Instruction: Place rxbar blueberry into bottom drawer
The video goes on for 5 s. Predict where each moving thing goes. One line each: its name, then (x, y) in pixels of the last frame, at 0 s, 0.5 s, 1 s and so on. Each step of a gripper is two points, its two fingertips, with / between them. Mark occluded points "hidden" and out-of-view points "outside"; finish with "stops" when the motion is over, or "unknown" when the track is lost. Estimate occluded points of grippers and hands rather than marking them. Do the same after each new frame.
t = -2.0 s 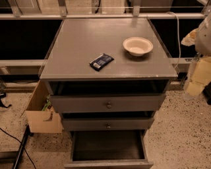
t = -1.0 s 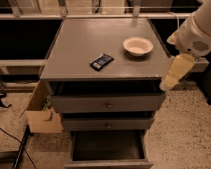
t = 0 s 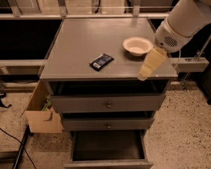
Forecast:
robot gripper with cream fingers: (141, 79)/(156, 42) (131, 74)/(147, 43) (120, 71)/(136, 44) (113, 70)/(131, 45) (108, 68)/(127, 46) (102, 69)/(122, 47) (89, 70)/(107, 52) (87, 71)/(104, 54) (86, 73)/(102, 56) (87, 73)/(100, 58) (88, 73)/(100, 58)

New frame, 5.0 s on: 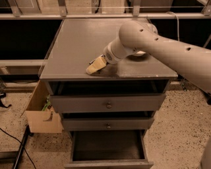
dark blue rxbar blueberry bar: (102, 62) (102, 62) (101, 62) (100, 60) (100, 58) (102, 57) (105, 56) (108, 60) (110, 64) (113, 65) (119, 70)
robot gripper with cream fingers: (88, 73)/(100, 58) (88, 71)/(99, 58) (89, 70)/(98, 57) (91, 66)/(98, 55) (92, 64)/(98, 53) (95, 63)/(101, 52) (98, 63)/(104, 50) (103, 67)/(109, 51) (105, 72)/(111, 53) (108, 74)/(114, 55) (113, 81)/(118, 59)

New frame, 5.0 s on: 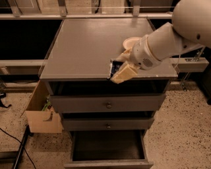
dark blue rxbar blueberry bar: (119, 70) (126, 81) (131, 94) (130, 101) (130, 110) (131, 119) (132, 130) (131, 132) (128, 134) (124, 139) (123, 144)
robot gripper with cream fingers: (113, 81)/(118, 59) (120, 92)/(124, 69) (125, 104)/(129, 83) (125, 111)/(128, 91) (126, 120)/(128, 100) (126, 129)/(129, 110) (128, 141)/(130, 121) (126, 142)/(128, 122) (124, 144)/(125, 125) (121, 148)/(123, 131) (119, 152)/(121, 136)

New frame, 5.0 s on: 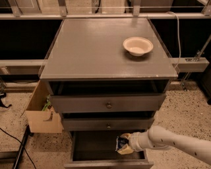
dark blue rxbar blueberry bar: (123, 144) (122, 144) (121, 145) (121, 145) (121, 146) (119, 145) (118, 144) (118, 144) stops
robot gripper with cream fingers: (119, 152)/(121, 136) (119, 152)/(121, 136) (118, 152)/(120, 137) (118, 153)/(120, 138) (118, 153)/(120, 139) (116, 152)/(118, 139) (115, 151)/(117, 138) (115, 150)/(117, 137) stops

